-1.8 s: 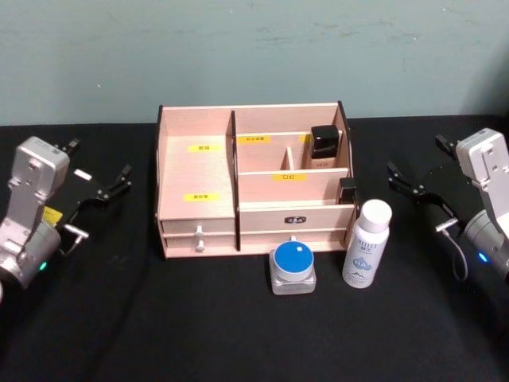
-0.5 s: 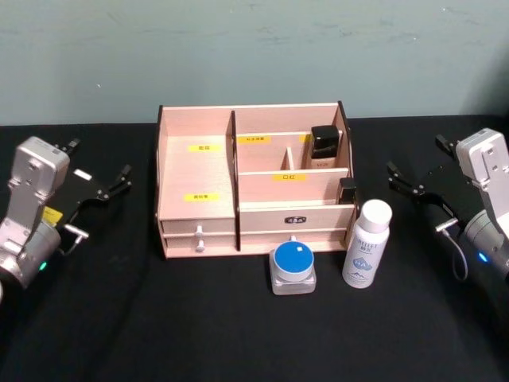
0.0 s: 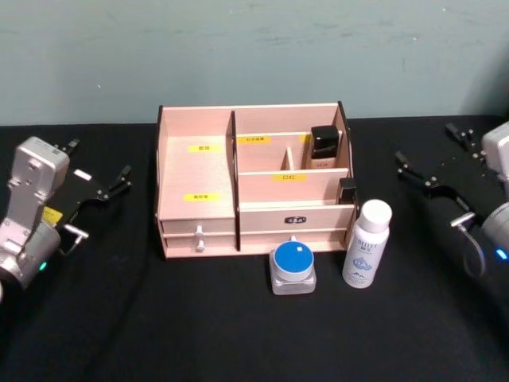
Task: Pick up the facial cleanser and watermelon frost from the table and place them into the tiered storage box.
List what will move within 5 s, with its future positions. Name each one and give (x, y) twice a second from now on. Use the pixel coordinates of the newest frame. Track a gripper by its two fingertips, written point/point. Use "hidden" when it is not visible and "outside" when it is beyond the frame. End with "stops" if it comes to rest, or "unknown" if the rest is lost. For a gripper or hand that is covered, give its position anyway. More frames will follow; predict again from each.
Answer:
robot's right gripper: (401, 157)/(448, 130) (415, 152)/(466, 121) (409, 219)/(454, 182) (393, 263)/(434, 228) (375, 260)/(414, 227) (363, 246)/(401, 215) (357, 245)/(394, 215) (352, 240)/(389, 210) (353, 239)/(387, 211) (359, 234)/(381, 216) (358, 232)/(380, 214)

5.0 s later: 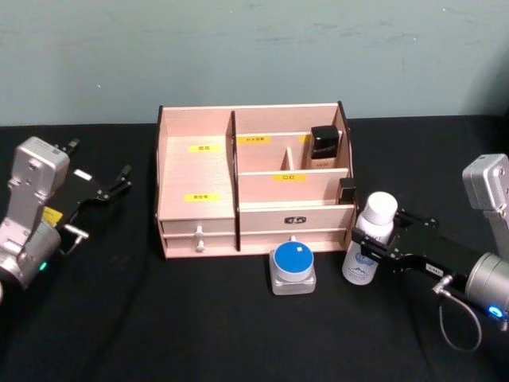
white cylindrical bottle: (370, 238) (365, 220) (342, 188) (318, 152) (295, 130) (281, 121) (275, 121) (271, 126) (270, 136) (271, 148) (271, 155)
robot's right gripper: (358, 232)/(380, 214) (352, 217)/(375, 196) (330, 188)/(354, 165) (302, 148)/(326, 125) (277, 119)/(301, 98) (266, 118)/(289, 97) (260, 115)/(283, 96) (255, 120)/(278, 100) (257, 130)/(279, 111) (259, 143)/(281, 124) (259, 149)/(281, 130)

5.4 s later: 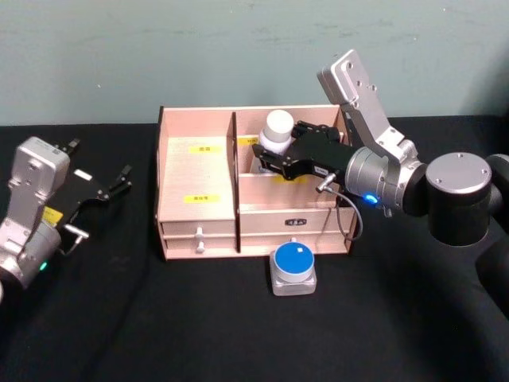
robot's right gripper: (259, 150)/(281, 131) (255, 155)/(284, 129) (256, 140)/(292, 108) (279, 148)/(317, 109) (311, 218)/(349, 174) (317, 287)/(350, 244) (307, 293)/(340, 253) (293, 291)/(325, 250) (288, 290)/(320, 250) (285, 285)/(317, 247) (280, 283)/(312, 245)

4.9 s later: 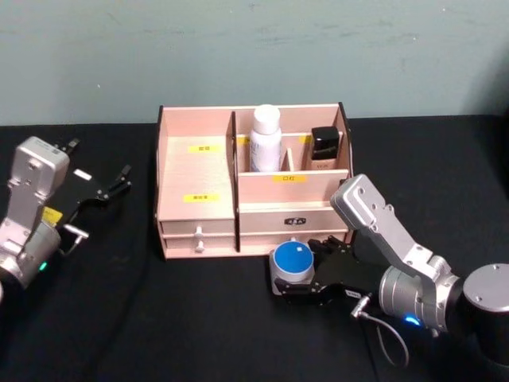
clear jar with blue lid: (293, 268) (293, 268) (293, 268) (291, 269) (290, 270) (289, 269) (270, 255) (217, 233) (198, 200) (203, 180) (202, 176)
robot's right gripper: (281, 283)/(313, 245) (278, 282)/(309, 245) (278, 282)/(310, 245) (281, 279)/(307, 247) (282, 276)/(305, 250) (282, 275)/(305, 248) (263, 262)/(286, 232) (208, 240)/(233, 208) (188, 204)/(215, 177) (194, 183)/(221, 158) (192, 181)/(219, 157)

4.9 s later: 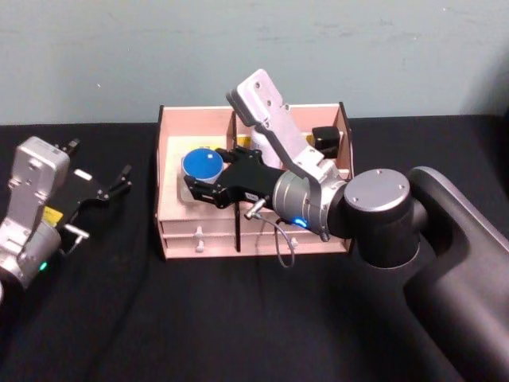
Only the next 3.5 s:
robot's right gripper: (193, 180)/(219, 156) (191, 182)/(217, 157) (188, 184)/(225, 150) (191, 158)/(233, 123) (262, 111)/(317, 76) (357, 103)/(415, 81) (368, 135)/(421, 116) (364, 142)/(416, 123)

